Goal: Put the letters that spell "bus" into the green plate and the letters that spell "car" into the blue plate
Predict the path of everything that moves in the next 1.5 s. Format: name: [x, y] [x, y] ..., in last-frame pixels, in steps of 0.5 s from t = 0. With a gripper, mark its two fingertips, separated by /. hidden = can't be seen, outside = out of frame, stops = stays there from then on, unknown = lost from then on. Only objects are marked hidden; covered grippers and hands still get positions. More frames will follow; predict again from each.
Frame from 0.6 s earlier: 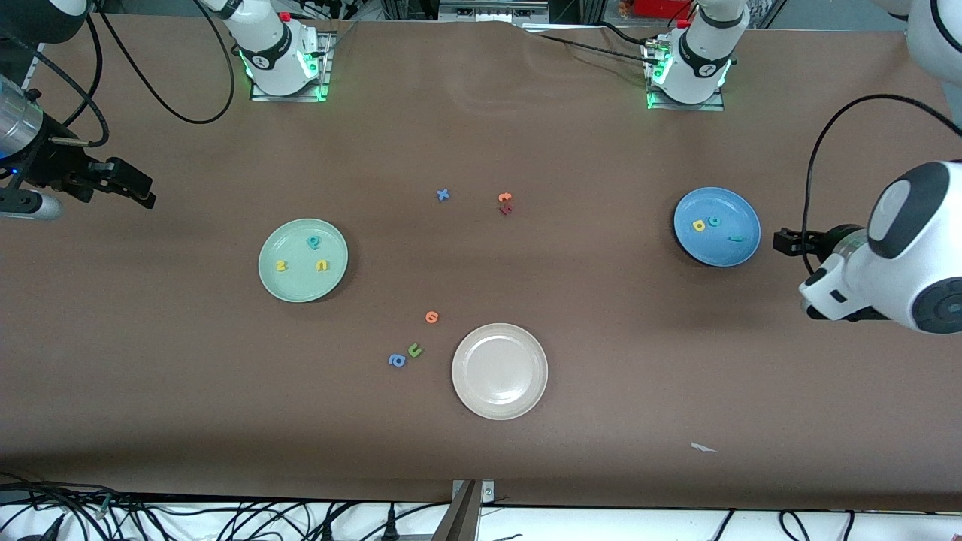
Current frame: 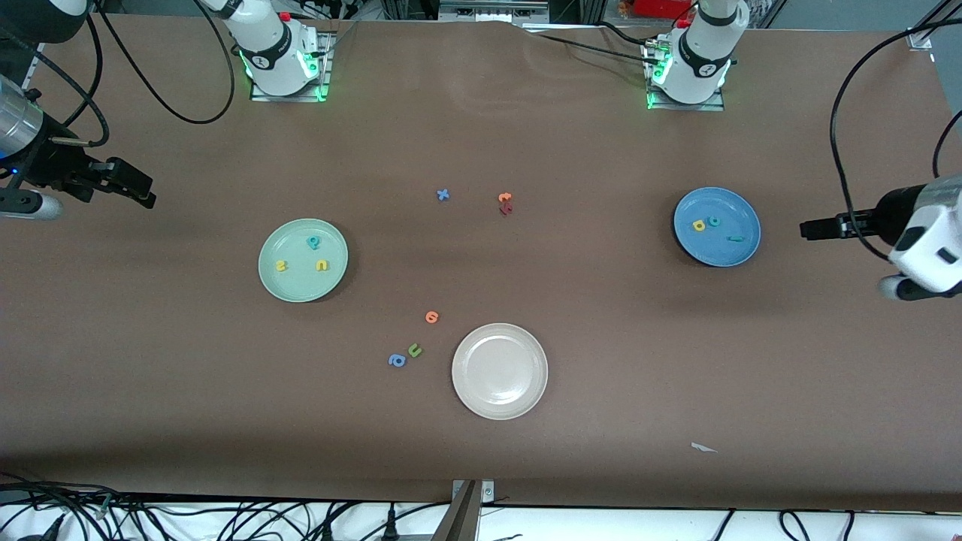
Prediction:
robot's left gripper: [804, 229]/[859, 221] [806, 240]/[860, 232] [819, 238]/[871, 230] [832, 235]/[891, 233]

